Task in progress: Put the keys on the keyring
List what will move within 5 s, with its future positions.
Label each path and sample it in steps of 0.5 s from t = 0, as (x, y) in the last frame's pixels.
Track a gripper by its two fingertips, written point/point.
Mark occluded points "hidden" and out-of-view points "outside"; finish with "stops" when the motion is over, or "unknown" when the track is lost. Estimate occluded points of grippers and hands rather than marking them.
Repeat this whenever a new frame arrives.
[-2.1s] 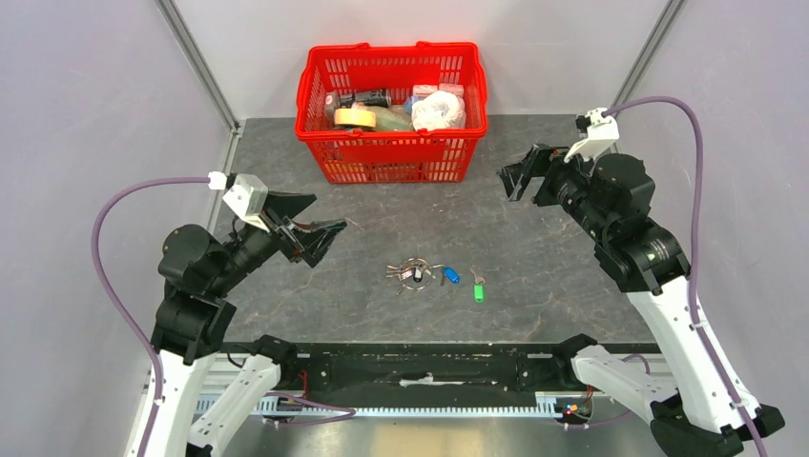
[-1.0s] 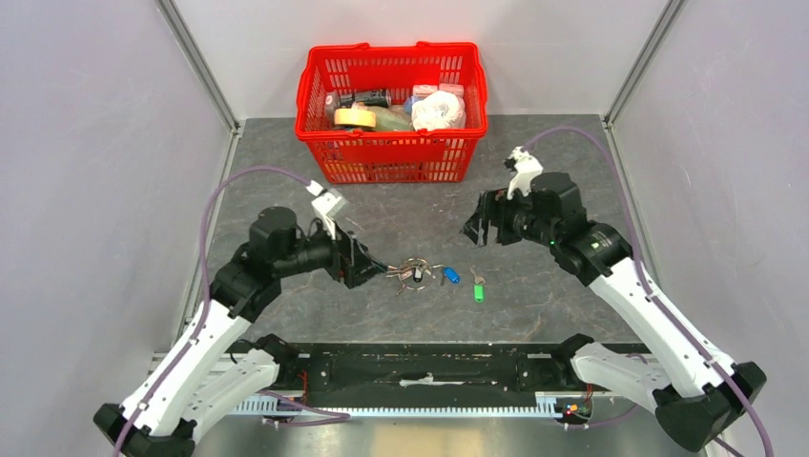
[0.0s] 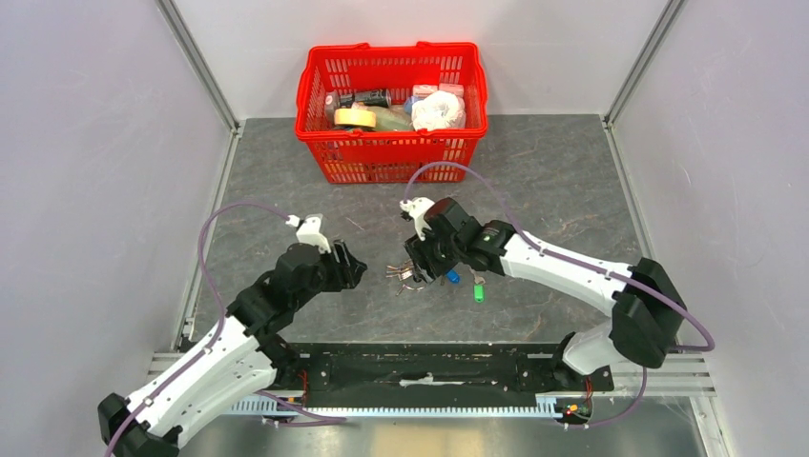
robot's left gripper: (346, 266)/(364, 265) (333, 267)/(352, 263) (328, 265)/(349, 261) stops
robot's right gripper: (418, 273)/(432, 260) (402, 275)/(406, 257) (397, 283)/(397, 265) (384, 265)/(385, 256) (387, 270)/(387, 263) (391, 277)/(391, 272) (389, 278)/(388, 275) stops

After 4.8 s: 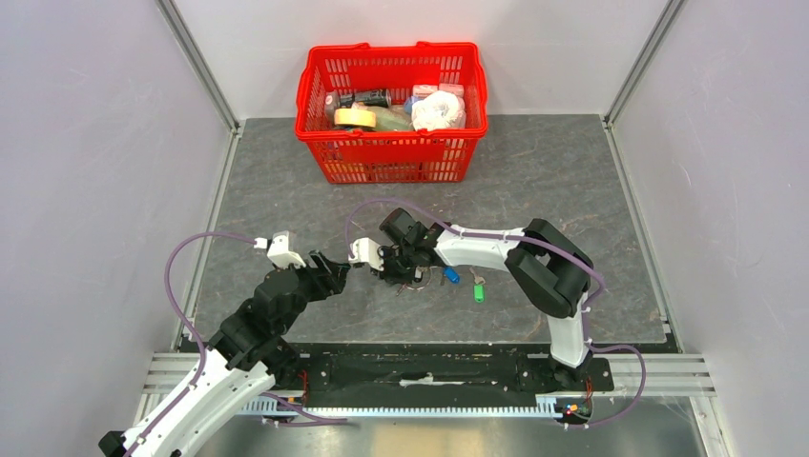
metal keyring with keys and blue tag: (418, 273) (418, 273) (418, 273) (418, 273) (418, 273) (420, 275) (420, 275) (402, 269) (398, 273) (403, 265) (401, 240)
robot's left gripper: (325, 269)/(347, 264) (325, 269)/(347, 264) (325, 269)/(347, 264) (325, 269)/(347, 264) (325, 269)/(347, 264) (325, 270)/(347, 265) (326, 270)/(348, 265) (342, 267)/(362, 266) (367, 265)/(381, 272) (382, 263)/(386, 279) (381, 259)/(380, 277)
robot's right gripper: (388, 283)/(388, 283) (387, 281)/(387, 274) (387, 277)/(387, 270) (387, 275)/(387, 271) (390, 276)/(390, 271) (399, 282)/(398, 277) (396, 277)/(396, 277) (390, 262)/(390, 262) (395, 260)/(395, 260) (400, 250)/(400, 250) (402, 211)/(402, 211)

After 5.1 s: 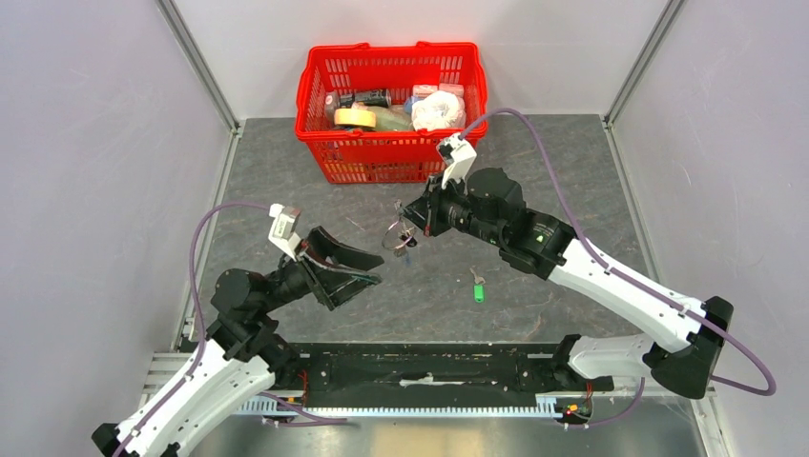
metal keyring with keys and blue tag: (401, 235) (386, 219) (374, 212) (365, 213) (360, 218) (354, 221) (349, 225) (356, 242) (365, 264) (383, 291) (395, 327)
robot's left gripper: (383, 258)/(381, 274) (396, 247)/(395, 255) (381, 232)/(378, 238) (382, 223)/(377, 227) (378, 220)/(374, 223) (378, 220)/(375, 222) (377, 224)/(377, 224) (375, 231)/(375, 231) (387, 268)/(387, 268) (394, 299)/(394, 299) (382, 304)/(382, 304)
robot's right gripper: (401, 209)/(401, 209) (393, 187)/(393, 187) (385, 179)/(385, 179) (378, 187)/(378, 187) (374, 197)/(374, 197) (370, 205)/(370, 205) (373, 210)/(373, 210) (397, 217)/(407, 213) (420, 241)/(432, 235) (421, 265)/(433, 257) (424, 271)/(435, 261)

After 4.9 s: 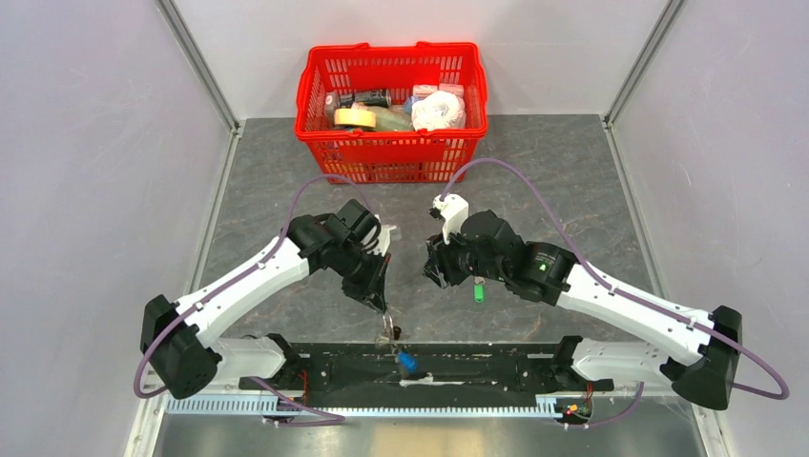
metal keyring with keys and blue tag: (394, 336) (401, 285) (414, 280) (417, 299) (417, 308) (407, 300) (400, 297) (393, 293) (390, 299) (398, 307) (404, 306)
robot's left gripper: (383, 310)/(383, 310) (388, 284)/(388, 284) (401, 286)/(401, 286) (401, 296)/(401, 296) (396, 295)/(396, 295) (393, 292)/(393, 292) (393, 292)/(393, 292) (389, 296)/(389, 296) (390, 299)/(390, 300) (390, 292)/(392, 300) (389, 280)/(391, 289)
robot's right gripper: (423, 270)/(434, 261) (429, 281)/(437, 270) (422, 300)/(426, 286) (416, 302)/(414, 284) (406, 309)/(405, 292) (399, 297)/(401, 283) (391, 292)/(394, 282) (392, 294)/(392, 291) (394, 296)/(394, 294) (400, 291)/(400, 291) (404, 292)/(404, 292)

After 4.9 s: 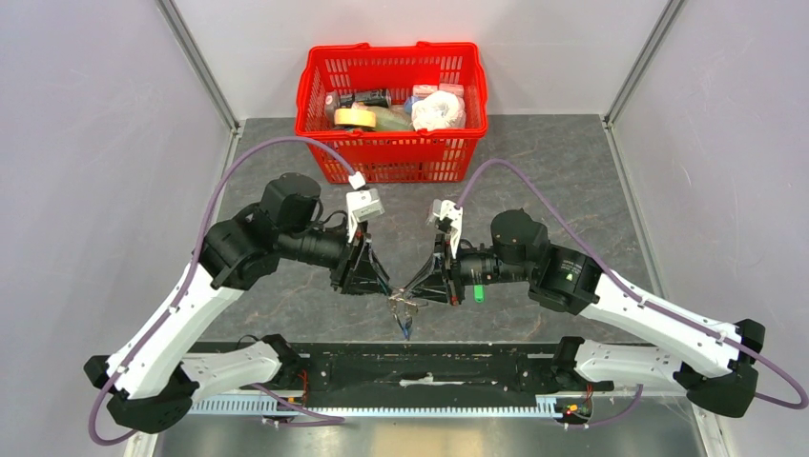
metal keyring with keys and blue tag: (404, 309) (402, 283) (398, 259) (392, 245) (387, 247) (384, 251) (384, 251) stops
robot's left gripper: (389, 281)/(391, 290) (378, 269)/(380, 279) (376, 240)/(379, 247) (377, 221)/(383, 234) (375, 217)/(381, 230) (379, 215)/(383, 226) (381, 218)/(384, 227) stops
robot's right gripper: (404, 292)/(404, 292) (410, 277)/(410, 277) (407, 248)/(407, 248) (401, 233)/(401, 233) (397, 231)/(397, 231) (391, 235)/(391, 235) (391, 234)/(391, 234) (385, 230)/(385, 230) (381, 230)/(381, 230) stops

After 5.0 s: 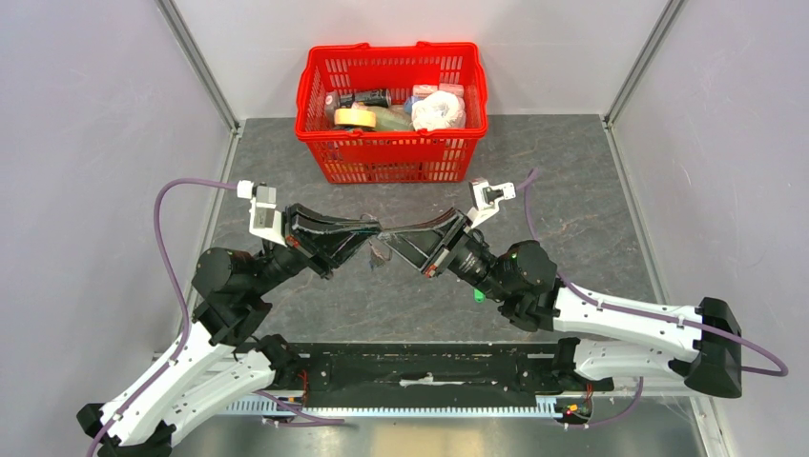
metal keyring with keys and blue tag: (378, 249) (391, 262) (406, 287) (413, 311) (413, 317) (404, 312) (399, 310) (397, 311) (395, 312) (408, 319) (400, 316)
robot's left gripper: (381, 223)/(381, 223) (391, 235)/(391, 235) (401, 258)/(401, 258) (402, 278)/(402, 278) (403, 285)/(403, 285) stops
robot's right gripper: (378, 234)/(378, 234) (407, 256)/(408, 248) (419, 256)/(424, 243) (416, 292)/(418, 279) (412, 290)/(414, 279) (406, 280)/(408, 272) (399, 279)/(401, 272) (399, 279)/(401, 273) (399, 282)/(400, 277) stops

